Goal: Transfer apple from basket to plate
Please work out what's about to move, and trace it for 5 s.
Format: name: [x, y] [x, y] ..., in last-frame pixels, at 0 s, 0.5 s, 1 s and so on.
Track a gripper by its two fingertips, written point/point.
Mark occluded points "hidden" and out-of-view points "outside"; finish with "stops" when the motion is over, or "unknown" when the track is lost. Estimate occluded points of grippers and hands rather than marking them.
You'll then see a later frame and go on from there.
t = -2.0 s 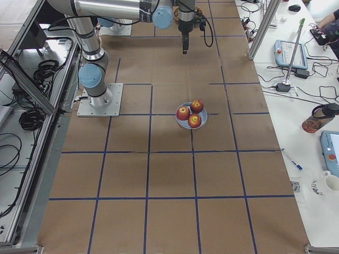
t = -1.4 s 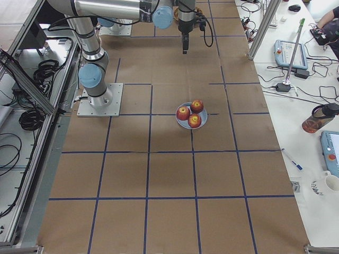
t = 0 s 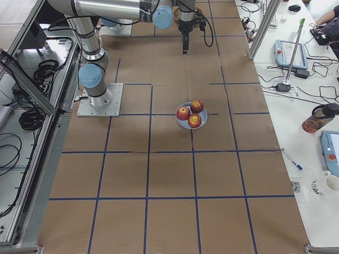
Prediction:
robot's left gripper: outside/[177, 2] [186, 1]/[182, 7] [189, 6]/[185, 12] [190, 12]/[186, 18] [190, 15]/[186, 19] [191, 14]/[189, 18] [194, 20]/[192, 24] [193, 35]/[192, 39] [195, 48]/[194, 53] [194, 52]/[193, 56] [193, 53]/[191, 58]

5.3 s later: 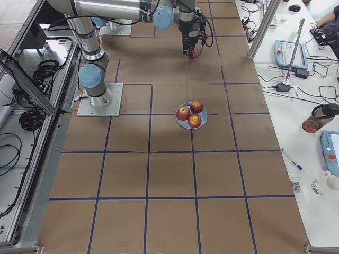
robot's left gripper: [192, 54]/[191, 58] [193, 50]/[191, 58] [192, 31]/[190, 39] outside/[182, 7] outside outside stops
robot's right gripper: [184, 43]/[185, 54] [184, 43]/[185, 54] [184, 43]/[185, 54] [185, 42]/[185, 53] [186, 39]/[186, 49] [189, 32]/[188, 41] [193, 38]/[193, 47] [195, 47]/[195, 55] [193, 53]/[193, 61] [191, 56]/[191, 62] [195, 52]/[195, 58]

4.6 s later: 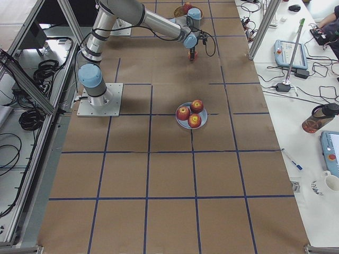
red-yellow apple: [193, 55] [197, 53] [198, 65] [197, 87] [196, 96] [195, 103] [194, 108] stops
robot's right gripper: [192, 55]/[192, 61] [196, 52]/[196, 57] [199, 61]/[200, 67] [195, 87]/[197, 94] [194, 101]/[197, 108] [193, 108]/[196, 115] [192, 107]/[195, 114] [191, 106]/[194, 114] [194, 100]/[199, 112] [199, 81]/[204, 93] [193, 57]/[196, 70]

